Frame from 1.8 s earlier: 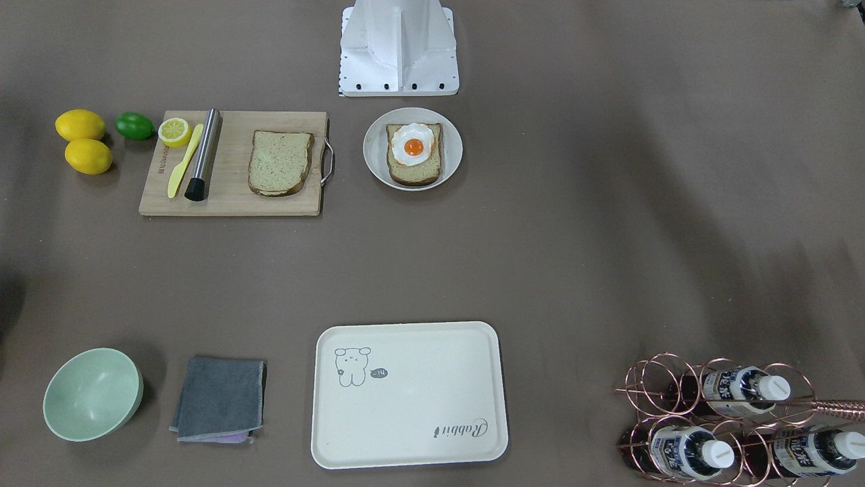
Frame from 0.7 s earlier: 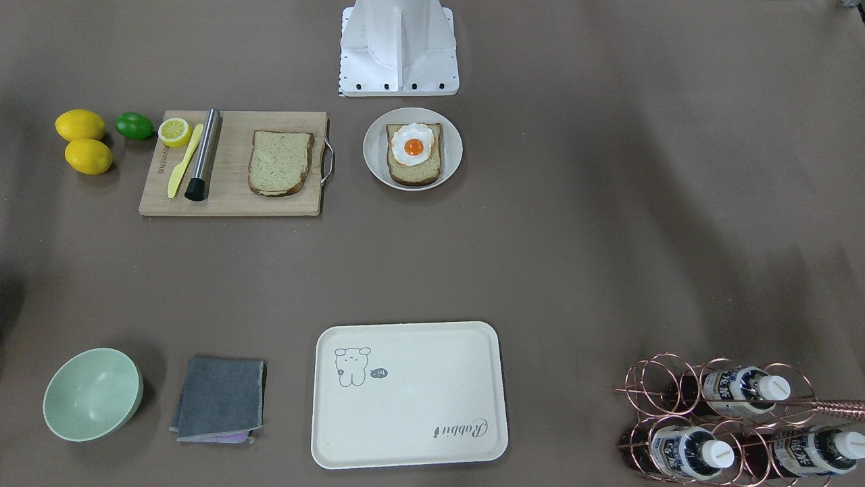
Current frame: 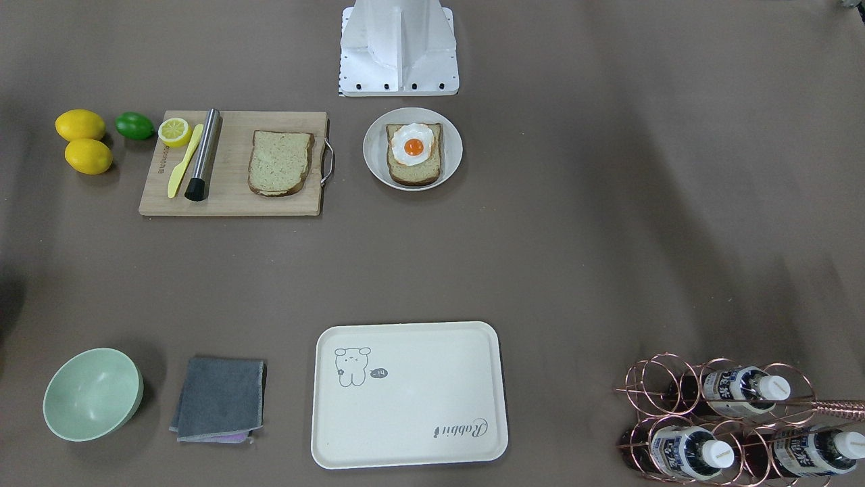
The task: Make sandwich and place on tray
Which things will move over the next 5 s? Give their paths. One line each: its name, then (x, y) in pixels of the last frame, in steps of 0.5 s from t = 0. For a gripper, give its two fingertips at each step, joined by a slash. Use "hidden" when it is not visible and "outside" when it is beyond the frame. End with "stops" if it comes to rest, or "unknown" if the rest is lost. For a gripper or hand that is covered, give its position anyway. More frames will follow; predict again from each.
robot's left gripper: outside/(862, 190) outside/(861, 192) outside/(854, 198) outside/(858, 211) (828, 254)/(782, 232) (727, 242)/(681, 221) (612, 207)/(569, 191) (569, 194)/(527, 180) (549, 188)/(506, 174) stops
robot's right gripper: outside outside outside outside outside outside (63, 217)/(1, 229) (160, 199)/(108, 206) (244, 172)/(201, 174) (269, 170)/(236, 171) (264, 176)/(235, 180)

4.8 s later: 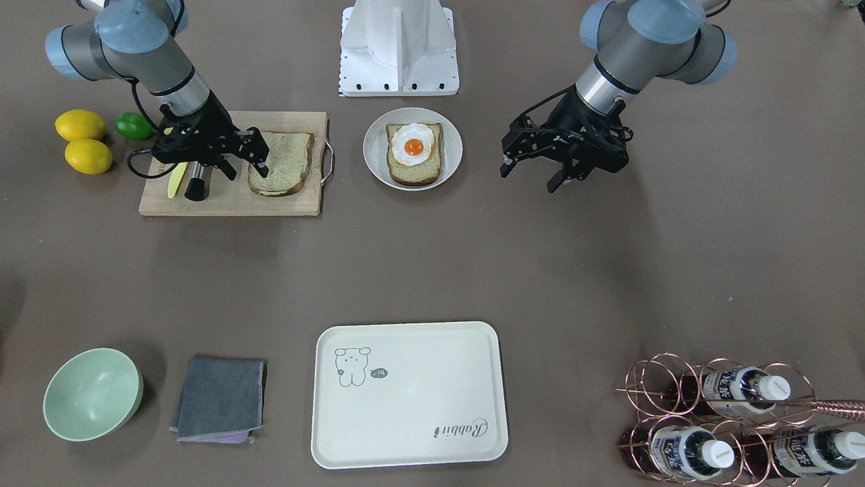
plain bread slice: (280, 162) (280, 162) (280, 162) (280, 162) (280, 161) (281, 159) (301, 155) (347, 148) (393, 140) (415, 139) (415, 143)
robot's right gripper: (266, 175)/(236, 178) (265, 176)/(240, 180) (264, 177)/(242, 180) (269, 177)/(247, 179) (261, 179)/(256, 179) (253, 173)/(248, 174) (293, 157)/(291, 158) (368, 137)/(366, 138) (390, 140)/(387, 141) (393, 147)/(391, 148) (397, 151)/(392, 153)

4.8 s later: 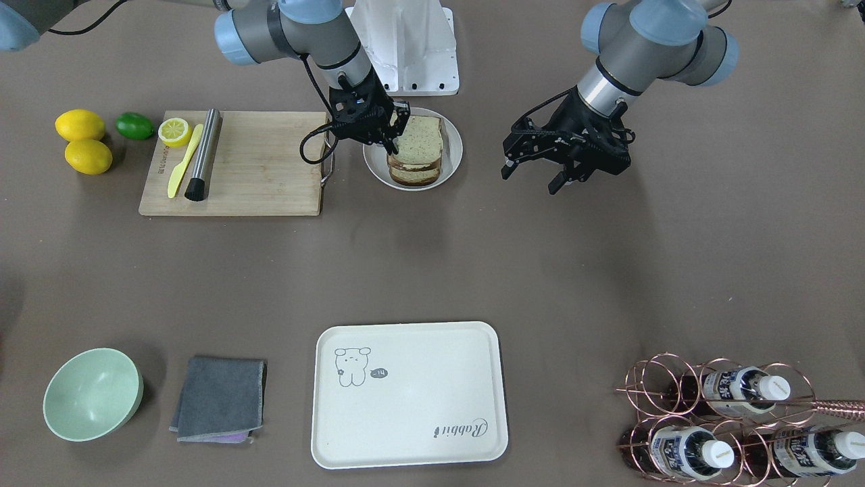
robot's left gripper: (547, 189)/(505, 175) (547, 190)/(505, 177) (546, 189)/(504, 175) (544, 185)/(502, 171) (523, 175)/(482, 161) (493, 157)/(454, 145) (481, 150)/(445, 138) (463, 143)/(447, 137) (461, 144)/(447, 140) (456, 147)/(455, 146) (457, 152)/(456, 152)
robot's right gripper: (394, 151)/(392, 151) (402, 151)/(388, 156) (393, 158)/(349, 171) (296, 211)/(245, 220) (110, 235)/(48, 250) outside outside outside stops

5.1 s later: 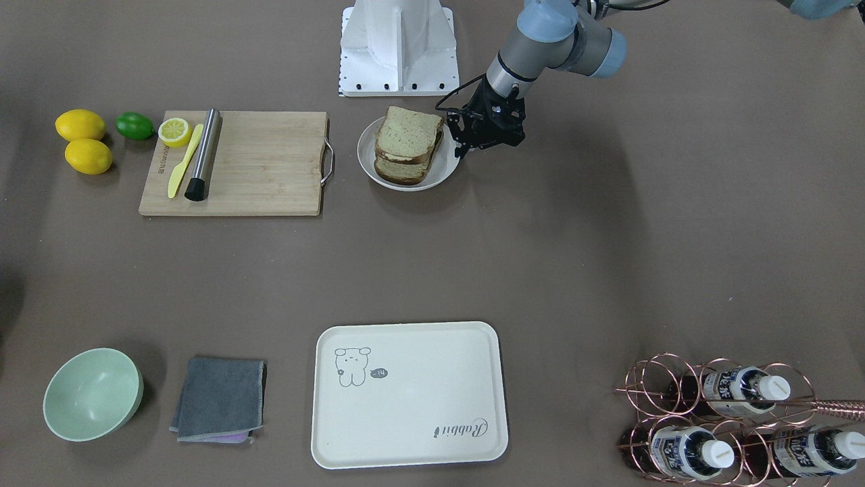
plain bread slice: (408, 135) (410, 169) (411, 203) (414, 250) (419, 319) (423, 386) stops
round white plate: (408, 152) (411, 186) (413, 221) (416, 267) (420, 332) (423, 395) stops
bread slice with egg topping: (407, 153) (409, 189) (411, 226) (414, 273) (417, 337) (420, 400) stops
robot's left gripper: (458, 154)/(457, 154) (467, 186)/(466, 186) (487, 265)/(485, 265) (496, 337)/(494, 337) (492, 373)/(490, 373) (489, 377)/(471, 377) (513, 357)/(463, 356) (571, 252)/(519, 247) (709, 210)/(657, 203) outside/(812, 185) outside/(862, 157)

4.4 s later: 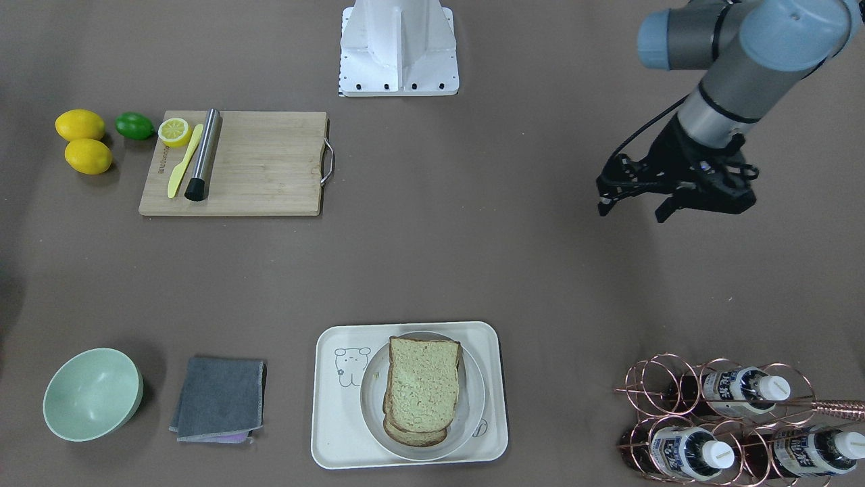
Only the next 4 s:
robot's left gripper: (837, 197)/(780, 191) outside/(857, 162) outside outside stops

